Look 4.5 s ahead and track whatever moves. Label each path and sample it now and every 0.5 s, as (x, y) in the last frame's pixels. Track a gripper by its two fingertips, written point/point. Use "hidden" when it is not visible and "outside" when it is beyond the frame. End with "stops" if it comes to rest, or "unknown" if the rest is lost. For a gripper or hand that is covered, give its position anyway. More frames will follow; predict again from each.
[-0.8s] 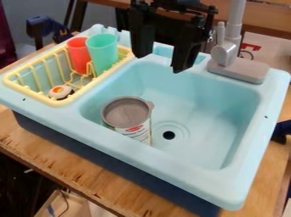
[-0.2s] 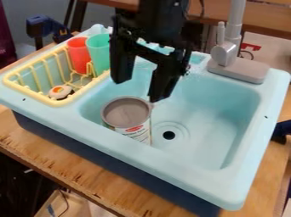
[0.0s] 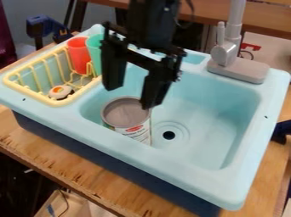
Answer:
can with gray lid: (128, 128) (128, 128) (128, 128) (128, 128) (128, 128) (128, 128) (131, 125) (148, 116) (170, 95) (169, 94)
black robot gripper: (114, 88)/(149, 107) (100, 104)/(137, 124) (90, 113)/(127, 134) (92, 111)/(128, 125) (92, 112)/(129, 123) (92, 115)/(129, 126) (95, 118)/(133, 130) (116, 113)/(150, 124) (140, 94)/(170, 105) (139, 92)/(169, 104)

